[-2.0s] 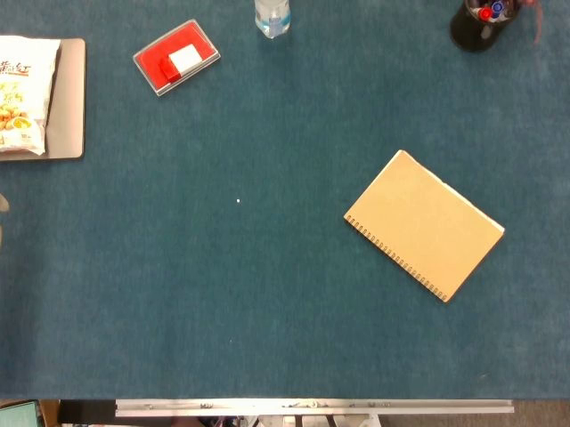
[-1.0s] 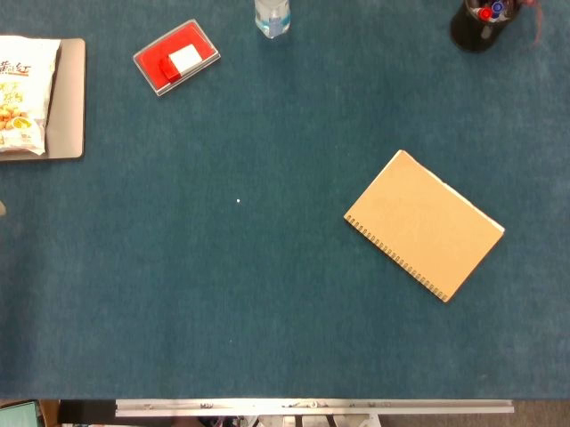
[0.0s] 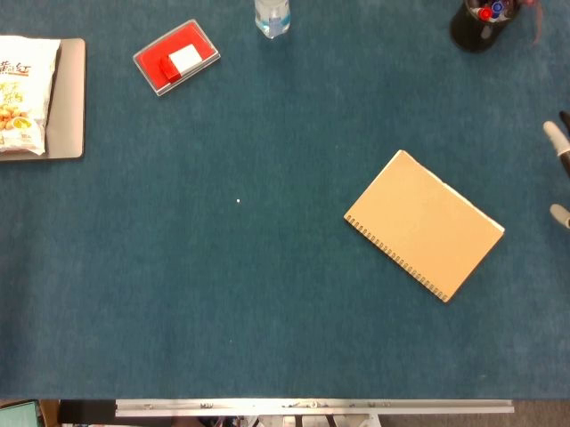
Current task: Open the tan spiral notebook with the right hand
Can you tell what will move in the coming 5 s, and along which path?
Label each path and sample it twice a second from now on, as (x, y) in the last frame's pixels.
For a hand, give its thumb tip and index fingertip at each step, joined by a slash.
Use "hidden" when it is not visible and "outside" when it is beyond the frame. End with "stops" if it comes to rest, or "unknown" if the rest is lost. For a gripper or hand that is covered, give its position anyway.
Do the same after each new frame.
tan spiral notebook: (424, 226) (424, 226) (424, 226) (415, 228) (397, 233) (386, 237) stops
right robot hand: (553, 208)/(547, 125) (526, 214)/(518, 134) (506, 218)/(497, 139) (487, 229)/(475, 151) (465, 249)/(449, 172) (449, 271)/(429, 192) (457, 269)/(429, 191) (483, 245)/(441, 178) (479, 235)/(426, 183) (463, 237)/(412, 196) (455, 241)/(404, 202)

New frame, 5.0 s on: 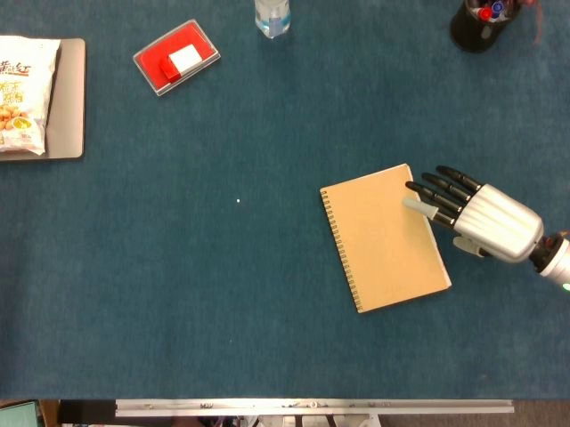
tan spiral notebook: (385, 238) (385, 238) (385, 238) (385, 238) (378, 238) (371, 236) (366, 236) stops
right robot hand: (455, 241)/(404, 202) (448, 243)/(399, 204) (443, 245)/(395, 205) (439, 246)/(392, 206) (431, 246)/(385, 206) (425, 244)/(381, 203) (420, 244)/(377, 202) (417, 240)/(376, 199) (418, 239)/(377, 198) (417, 240)/(381, 205) (417, 239)/(399, 224)

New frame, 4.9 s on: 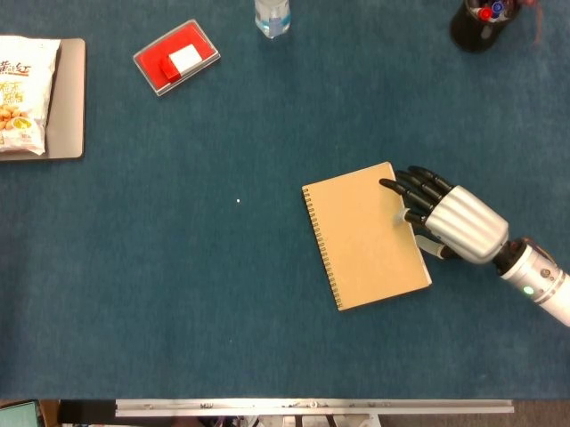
tan spiral notebook: (366, 236) (366, 236) (367, 236) (383, 234) (390, 236) (385, 238) (405, 244) (412, 247) (413, 248) (412, 251) (409, 257)
right robot hand: (417, 239)/(397, 223) (416, 238)/(405, 228) (417, 236)/(413, 230) (434, 233)/(429, 228) (436, 239)/(432, 233) (426, 243)/(422, 238) (441, 239)/(436, 234) (433, 247)/(429, 242) (416, 270)/(411, 264) (407, 286)/(402, 281) (399, 299)/(374, 249)

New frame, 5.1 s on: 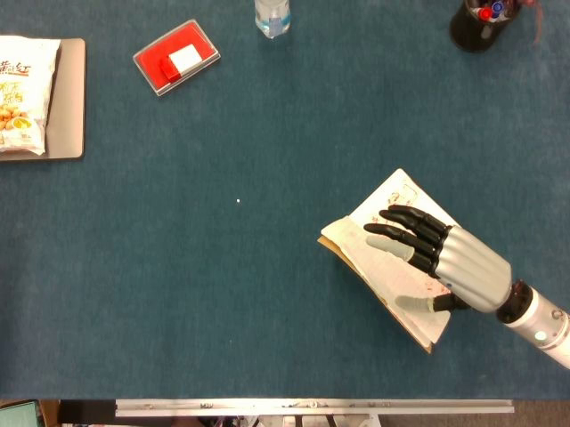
tan spiral notebook: (408, 258) (405, 261) (405, 261) (404, 262) (399, 267) (394, 272) stops
right robot hand: (397, 302)/(368, 240) (396, 305)/(367, 238) (397, 303)/(370, 230) (395, 304)/(366, 232) (392, 310)/(360, 240) (389, 317)/(353, 247) (387, 315)/(353, 245) (387, 306)/(358, 235) (393, 287)/(373, 216) (418, 266)/(401, 201) (438, 259)/(427, 190)

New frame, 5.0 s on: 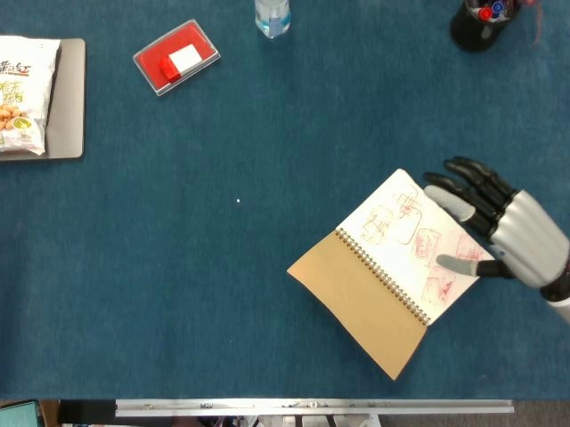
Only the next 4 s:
right robot hand: (438, 259)/(427, 190) (407, 294)/(379, 222) (395, 318)/(357, 248) (396, 319)/(357, 250) (396, 320)/(357, 250) (401, 317)/(362, 246) (453, 268)/(433, 195) (512, 234)/(501, 157) outside

